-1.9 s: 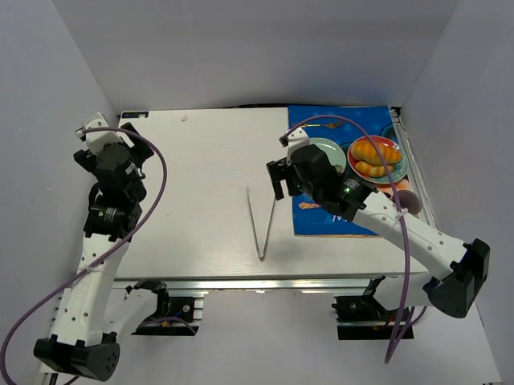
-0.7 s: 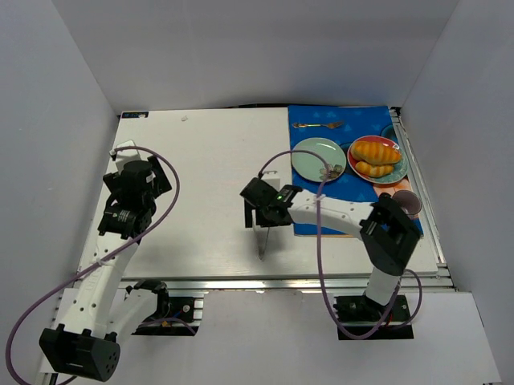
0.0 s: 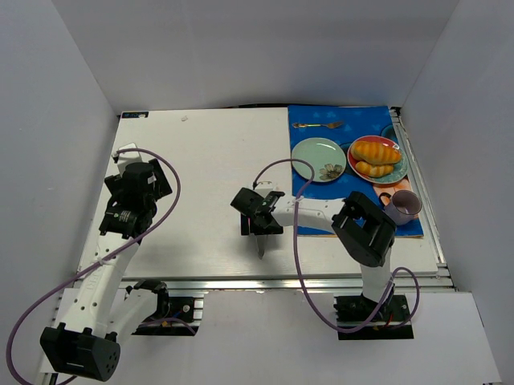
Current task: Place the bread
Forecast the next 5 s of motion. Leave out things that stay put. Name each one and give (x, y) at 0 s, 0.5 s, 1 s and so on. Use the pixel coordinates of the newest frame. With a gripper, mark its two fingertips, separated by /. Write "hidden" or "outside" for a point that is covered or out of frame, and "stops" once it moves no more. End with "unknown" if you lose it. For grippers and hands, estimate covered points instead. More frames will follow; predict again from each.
metal tongs: (261, 221) (262, 220) (263, 192) (317, 152) (373, 144) (395, 150) (390, 156) (373, 151) (356, 139) (352, 142) (352, 143)
robot's left gripper: (130, 192)/(158, 181) (129, 192)/(158, 181) (129, 192)/(158, 182) (133, 190)/(161, 180) (143, 187)/(171, 179) (150, 187)/(178, 179) (154, 187)/(181, 179) (157, 187)/(184, 180) (158, 185)/(185, 178) (164, 182)/(191, 177) (165, 183)/(192, 179)
robot's right gripper: (250, 232)/(272, 231) (257, 231)/(267, 230) (259, 207)/(269, 206) (288, 159)/(301, 159) (379, 140)/(389, 148) (392, 148)/(397, 159) (391, 153)/(395, 165) (364, 145)/(367, 156) (339, 126)/(342, 138) (337, 129)/(340, 141) (338, 132)/(340, 144)

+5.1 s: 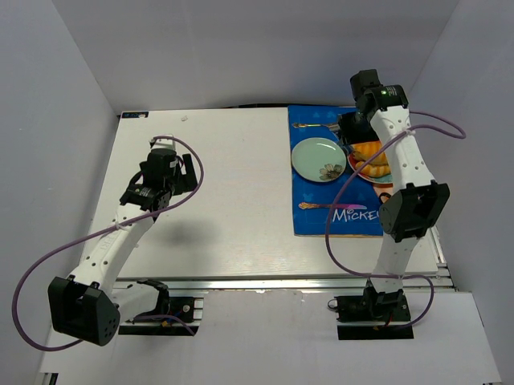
metal tongs: (353, 143) (354, 141) (355, 139) (356, 140) (358, 145) (352, 142) (325, 161) (324, 175) (326, 172) (328, 170) (330, 166)
large croissant: (376, 152) (376, 152) (376, 151) (377, 150) (380, 156) hidden (313, 133) (312, 152) (318, 156) (321, 155) (325, 154)
robot's right gripper: (338, 132)/(341, 144) (346, 132)/(348, 144) (344, 132)/(346, 144) (345, 140)/(346, 144) (346, 144)/(347, 149) (335, 138)/(337, 143) (319, 165)/(323, 168) (320, 184)/(325, 186) (324, 184)/(329, 186) (325, 180)/(329, 182) (326, 176)/(334, 179)

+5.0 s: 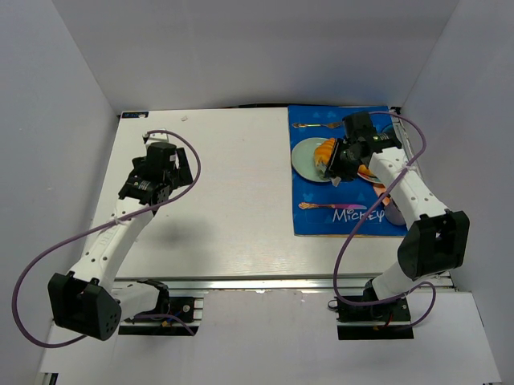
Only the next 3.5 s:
metal tongs: (330, 166) (329, 166) (299, 189) (288, 212) (275, 221) (265, 227) stops
robot's left gripper: (155, 180)/(183, 174) (155, 181)/(183, 175) (154, 181)/(182, 174) (153, 181)/(181, 174) (152, 181)/(180, 174) (151, 183)/(179, 176) (144, 177)/(173, 168) (144, 169)/(172, 159)
robot's right gripper: (326, 176)/(334, 179) (324, 174)/(336, 178) (303, 179)/(314, 182) (282, 218)/(293, 218) (268, 230)/(280, 229) (256, 232)/(277, 231) (283, 180)/(311, 182) (310, 165)/(341, 167)

